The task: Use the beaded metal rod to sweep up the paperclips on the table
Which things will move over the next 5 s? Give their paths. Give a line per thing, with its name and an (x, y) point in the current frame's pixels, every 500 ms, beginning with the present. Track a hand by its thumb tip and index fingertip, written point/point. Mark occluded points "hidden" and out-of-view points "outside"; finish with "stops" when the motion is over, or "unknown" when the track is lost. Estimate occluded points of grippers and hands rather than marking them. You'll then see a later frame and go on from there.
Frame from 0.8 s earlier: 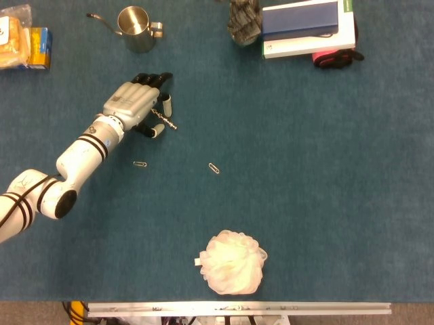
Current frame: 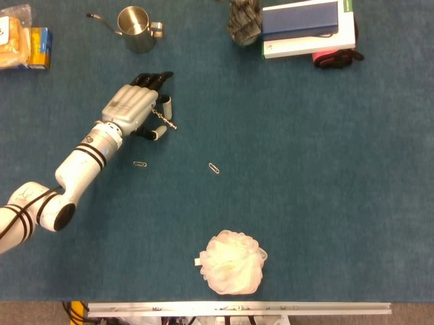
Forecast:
beaded metal rod: (163, 118) (163, 118) (163, 118) (163, 118) (163, 118) (163, 118) (161, 119) (153, 126) (145, 144) (143, 166) (147, 173)
silver paperclip: hidden hidden hidden hidden hidden hidden hidden hidden (129, 141) (127, 163) (133, 171)
five-fingered robot hand: (165, 127)/(168, 118) (167, 126)/(171, 116) (166, 126)/(170, 116) (165, 126)/(169, 117) (165, 125)/(168, 118) (165, 123)/(167, 118) (164, 124)/(166, 119) (156, 131)/(159, 126) (147, 149)/(150, 143) (145, 170)/(148, 165) (150, 177)/(153, 172)

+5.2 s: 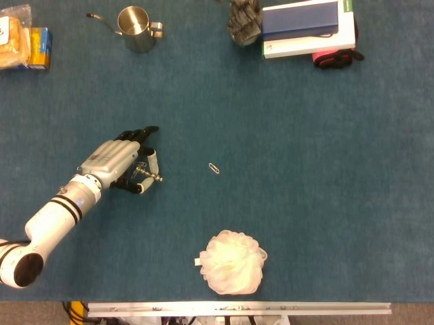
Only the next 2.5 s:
beaded metal rod: (149, 174) (148, 173) (141, 163) (99, 149) (62, 147) (55, 147)
silver paperclip: (140, 164) (139, 164) (133, 157) (90, 143) (49, 140) (41, 139)
silver paperclip: (135, 172) (134, 171) (128, 163) (84, 150) (43, 146) (36, 146)
five-fingered robot hand: (152, 178)/(155, 173) (151, 177)/(154, 172) (145, 167)/(147, 162) (103, 153)/(105, 147) (51, 143)/(55, 110) outside

